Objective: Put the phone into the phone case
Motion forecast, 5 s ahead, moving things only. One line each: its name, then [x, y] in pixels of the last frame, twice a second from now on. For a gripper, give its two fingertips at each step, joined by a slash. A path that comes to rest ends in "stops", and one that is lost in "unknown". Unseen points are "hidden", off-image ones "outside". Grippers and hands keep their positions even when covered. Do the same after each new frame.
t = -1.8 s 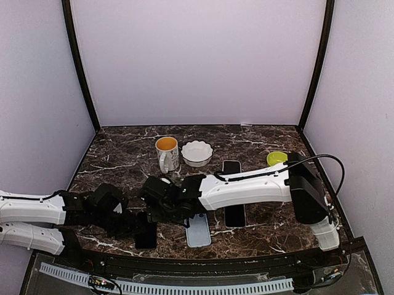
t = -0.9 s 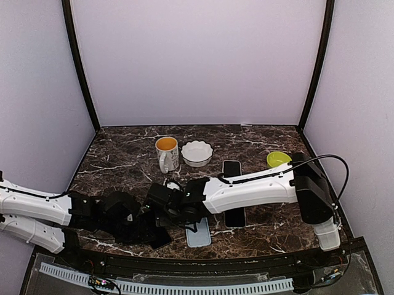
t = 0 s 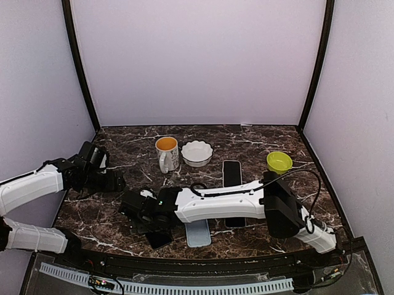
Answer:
black phone: [154, 231] [154, 231] [154, 231] [157, 231] [163, 230] hidden hidden hidden hidden hidden hidden
robot's left gripper: [104, 186]/[125, 184] [104, 182]/[125, 180] [104, 181]/[125, 179] [105, 182]/[126, 179] [105, 181]/[125, 179] [106, 180]/[126, 178] stops
robot's right gripper: [135, 224]/[162, 220] [138, 228]/[161, 222] [142, 230]/[165, 221] [144, 230]/[162, 222] [151, 222]/[170, 214] [169, 205]/[191, 201] [181, 213]/[202, 211] [183, 218]/[204, 216] [187, 222]/[207, 220] [184, 222]/[204, 217] [183, 222]/[203, 217]

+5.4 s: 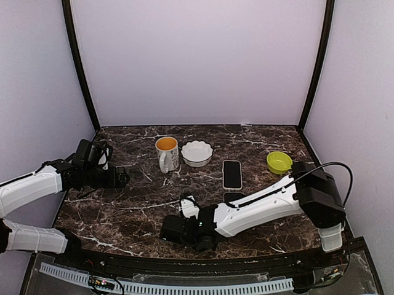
black phone: hidden [196, 226] [196, 226] [196, 226] [196, 226] [196, 226] [196, 226] [196, 226] [201, 226] [206, 226] [207, 226]
light blue phone case: hidden [197, 227] [197, 227] [197, 227] [197, 227] [197, 227] [197, 227] [197, 227] [201, 227] [206, 227] [207, 227]
robot's left gripper: [109, 180]/[129, 178] [109, 180]/[129, 178] [111, 180]/[130, 178] [111, 180]/[130, 178] [111, 180]/[130, 178] [109, 178]/[128, 177] [114, 180]/[131, 179] [155, 206]/[166, 207] [176, 221]/[183, 222] [187, 220]/[194, 220] [187, 224]/[195, 225]
robot's right gripper: [182, 222]/[205, 215] [182, 222]/[203, 215] [168, 237]/[176, 233] [184, 243]/[192, 239] [190, 242]/[193, 240] [187, 239]/[193, 237] [189, 212]/[201, 209] [204, 211]/[215, 209] [206, 216]/[216, 213] [209, 215]/[218, 212] [216, 219]/[227, 217]

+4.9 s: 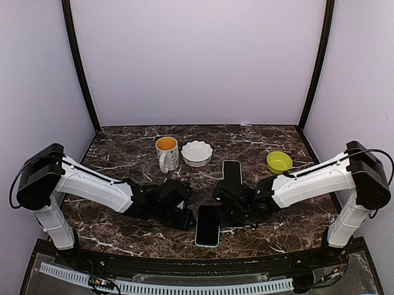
black phone: [207, 226] [207, 226] [207, 225] [207, 225] [207, 225] [206, 225] [207, 226] [208, 227] [208, 227] [206, 220] [200, 194]
robot's left gripper: [188, 223]/[195, 224] [189, 226]/[197, 227] [193, 227]/[200, 229] [188, 219]/[196, 222] [179, 229]/[187, 232] [188, 229]/[194, 232] [191, 233]/[197, 238] [166, 211]/[177, 216] [162, 214]/[174, 219] [161, 214]/[175, 219] [171, 182]/[186, 191]
robot's right gripper: [216, 218]/[228, 215] [213, 219]/[219, 217] [211, 217]/[217, 215] [215, 221]/[226, 217] [210, 227]/[222, 223] [205, 225]/[217, 220] [217, 221]/[231, 216] [203, 240]/[229, 230] [196, 240]/[219, 232] [199, 238]/[219, 229] [190, 206]/[213, 196]

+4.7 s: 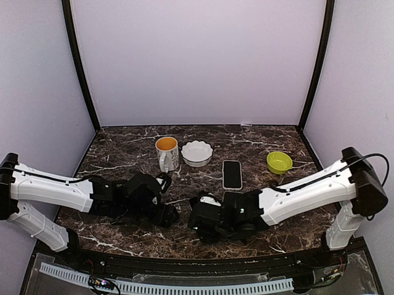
black phone: [206, 216] [197, 183] [192, 173] [191, 177] [189, 194] [173, 219] [169, 218] [168, 218] [165, 221] [167, 222] [188, 221]
light blue phone case: hidden [195, 176] [192, 173] [191, 177] [189, 195] [173, 219] [169, 218] [168, 218] [165, 221] [167, 222] [188, 221]
robot's left gripper: [161, 209]/[179, 215] [173, 176]/[188, 183] [167, 166]/[184, 169] [183, 163]/[187, 164] [183, 202]/[187, 206] [170, 208]/[173, 212] [164, 207]/[167, 212] [165, 206]/[169, 212] [165, 209]/[168, 213] [170, 214]/[172, 219] [192, 212]/[193, 218]
robot's right gripper: [199, 231]/[220, 221] [189, 201]/[212, 190] [183, 196]/[207, 184] [181, 198]/[205, 184] [199, 203]/[225, 184] [173, 193]/[197, 174] [160, 194]/[182, 175] [159, 196]/[181, 177] [160, 197]/[181, 179] [179, 209]/[191, 185] [192, 218]/[194, 204]

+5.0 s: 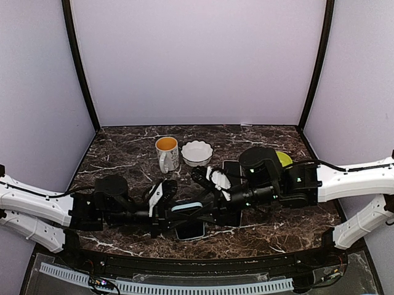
black phone: [188, 221] [190, 224] [190, 228] [196, 222] [198, 215] [198, 214] [197, 208] [198, 207] [204, 204] [208, 203] [211, 202]
light blue phone case: [188, 221] [190, 224] [190, 228] [196, 222] [198, 215] [198, 214] [197, 208] [198, 207] [204, 204] [208, 203] [211, 202]
robot's left gripper: [192, 212]/[193, 218] [194, 216]/[194, 222] [194, 219]/[195, 225] [186, 196]/[187, 214] [190, 191]/[192, 213] [192, 197]/[192, 200] [188, 189]/[188, 192] [186, 185]/[187, 194] [189, 198]/[191, 221] [195, 211]/[195, 226] [196, 216]/[196, 225]
robot's right gripper: [192, 218]/[194, 204] [199, 219]/[201, 202] [199, 219]/[199, 217] [211, 207]/[211, 204] [212, 205]/[212, 202] [212, 205]/[212, 203] [207, 210]/[207, 197] [206, 208]/[206, 206] [218, 203]/[218, 201] [219, 201]/[219, 198] [221, 199]/[221, 197]

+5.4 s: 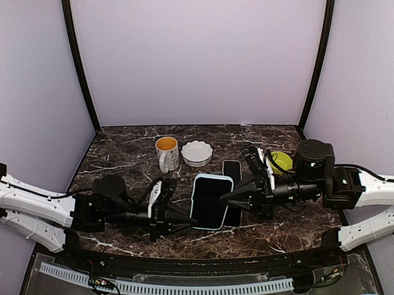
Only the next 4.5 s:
black phone: [211, 202] [212, 201] [216, 200] [230, 239] [236, 247] [238, 249] stops
light blue phone case: [211, 202] [212, 201] [216, 200] [230, 239] [236, 247] [238, 249] stops
phone with thin grey rim: [231, 209] [231, 209] [231, 209] [231, 209] [231, 209] [231, 209] [231, 209] [232, 205] [233, 201] [233, 201]
robot's left gripper: [196, 219]/[196, 222] [196, 220]/[196, 222] [180, 188]/[192, 211] [183, 195]/[196, 210] [197, 218]/[206, 229] [204, 226]/[211, 236] [213, 222]/[219, 230] [220, 216]/[225, 223] [218, 210]/[226, 218] [210, 199]/[216, 204]
robot's right gripper: [221, 199]/[221, 197] [222, 199]/[222, 196] [223, 195]/[224, 194] [235, 230]/[237, 230] [241, 239]/[244, 240] [245, 243]/[251, 243] [243, 219]/[252, 220] [236, 203]/[241, 204] [245, 204]/[248, 205] [246, 204]/[251, 206]

